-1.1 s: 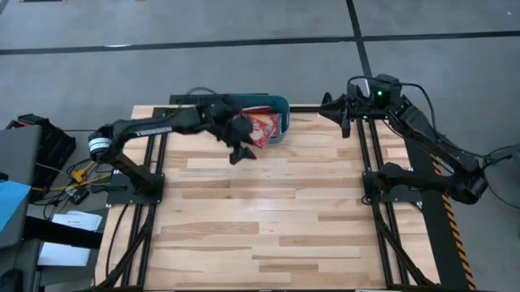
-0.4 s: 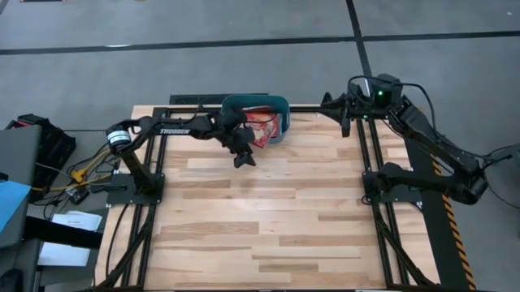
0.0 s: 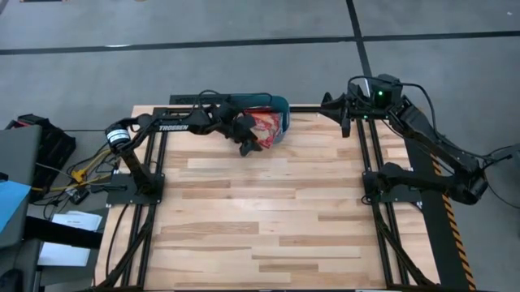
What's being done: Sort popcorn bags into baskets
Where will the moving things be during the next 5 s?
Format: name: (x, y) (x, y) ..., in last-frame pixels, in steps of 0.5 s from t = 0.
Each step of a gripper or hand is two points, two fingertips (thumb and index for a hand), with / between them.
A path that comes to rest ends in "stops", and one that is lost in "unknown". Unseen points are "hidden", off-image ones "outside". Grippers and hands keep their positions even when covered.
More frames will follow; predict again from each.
robot's left gripper: (259, 138)/(263, 148) (265, 157)/(265, 168) (270, 138)/(274, 150) (276, 133)/(278, 141) (234, 115)/(237, 130) (204, 133)/(208, 144) (194, 140)/(199, 150) (198, 148)/(203, 157) stops
robot's right gripper: (319, 111)/(321, 105) (319, 111)/(321, 105) (319, 111)/(321, 105) (318, 116)/(318, 109) (330, 126)/(330, 120) (324, 132)/(323, 126) (321, 141)/(320, 136) (319, 149)/(318, 145) (317, 155)/(317, 150) (318, 163)/(319, 160) (318, 165)/(319, 161)

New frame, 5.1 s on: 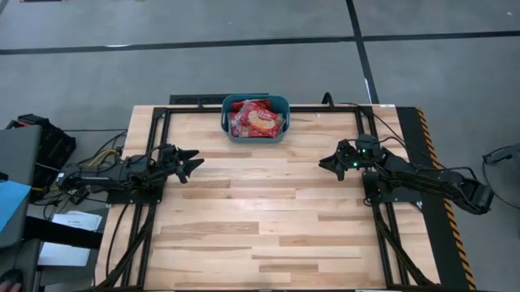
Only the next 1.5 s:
human hand: (19, 285)/(8, 281) (23, 284)/(16, 277) (24, 286)/(20, 279) (24, 286)/(20, 279)

